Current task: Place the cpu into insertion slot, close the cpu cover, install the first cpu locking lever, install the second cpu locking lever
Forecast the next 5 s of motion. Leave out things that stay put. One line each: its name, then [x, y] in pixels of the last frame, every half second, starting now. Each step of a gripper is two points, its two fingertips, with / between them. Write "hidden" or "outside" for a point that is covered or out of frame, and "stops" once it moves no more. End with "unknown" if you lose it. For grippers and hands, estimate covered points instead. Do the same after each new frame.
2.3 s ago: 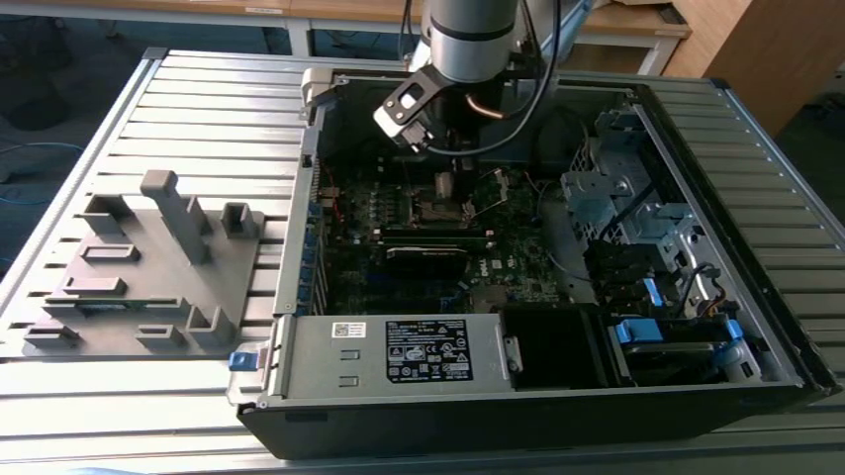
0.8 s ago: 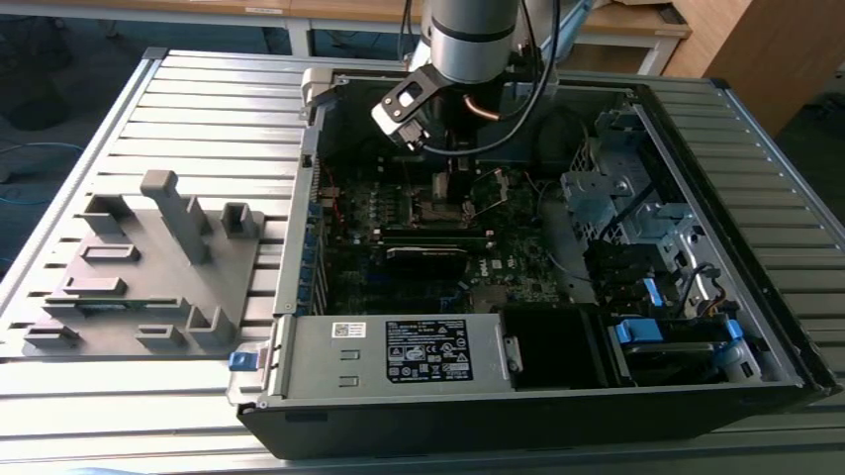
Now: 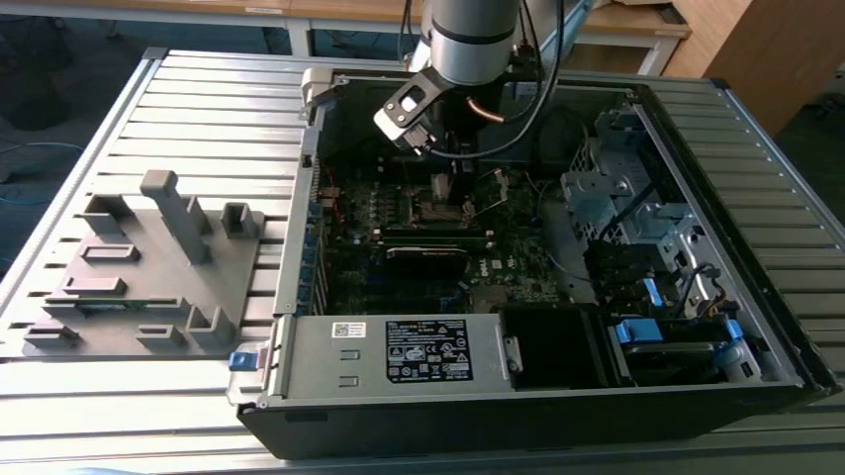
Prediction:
silver cpu chip: [454, 187] [452, 188] [451, 189] [449, 189] [448, 190] [447, 191] [446, 193] [445, 195] stops
gripper: [458, 203]/[454, 178] [457, 204]/[453, 179] [454, 203]/[450, 178] [453, 203]/[449, 178] [451, 206]/[447, 181] [450, 206]/[447, 182] [450, 208]/[446, 184] [450, 211]/[446, 187] stops

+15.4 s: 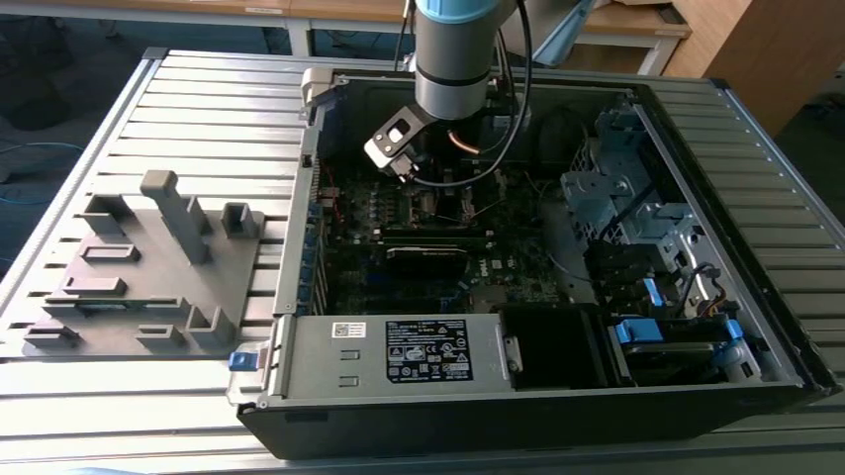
gripper: [446, 220]/[443, 196] [446, 220]/[443, 196] [446, 222]/[443, 194] [446, 220]/[443, 192] [447, 216]/[443, 188] [447, 215]/[444, 187] [447, 213]/[444, 190] [446, 209]/[444, 195] stops

